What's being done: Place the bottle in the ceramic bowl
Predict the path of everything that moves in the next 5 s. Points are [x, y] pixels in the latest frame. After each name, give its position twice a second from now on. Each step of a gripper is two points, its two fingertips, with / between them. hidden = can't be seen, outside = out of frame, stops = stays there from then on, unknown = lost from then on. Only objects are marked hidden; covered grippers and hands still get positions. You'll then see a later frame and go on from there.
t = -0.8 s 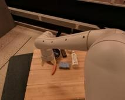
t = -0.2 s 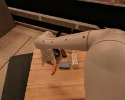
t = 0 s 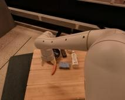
robot's right gripper: [44, 66]/[56, 65] [44, 66]/[56, 65] [44, 66]/[56, 64] [50, 51]/[61, 50] [59, 47]/[70, 47] [64, 47]/[75, 48] [64, 46]/[75, 47] [70, 43]/[80, 44] [67, 46]/[77, 48] [70, 48]/[80, 49] [66, 49]/[76, 51]

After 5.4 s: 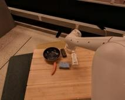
clear plastic bottle with white label: [75, 60] [75, 60] [75, 60] [75, 60] [75, 60] [75, 60] [74, 59] [71, 56] [67, 53] [59, 52] [55, 53]
robot's right gripper: [65, 50]/[75, 52] [68, 54]/[78, 56] [69, 55]/[79, 56] [69, 56]/[79, 58] [70, 58]/[79, 60] [71, 61]/[77, 62] [73, 60]/[74, 60] [69, 57]/[70, 57] [66, 52]/[66, 52] [57, 51]/[58, 50] [52, 53]/[55, 52]

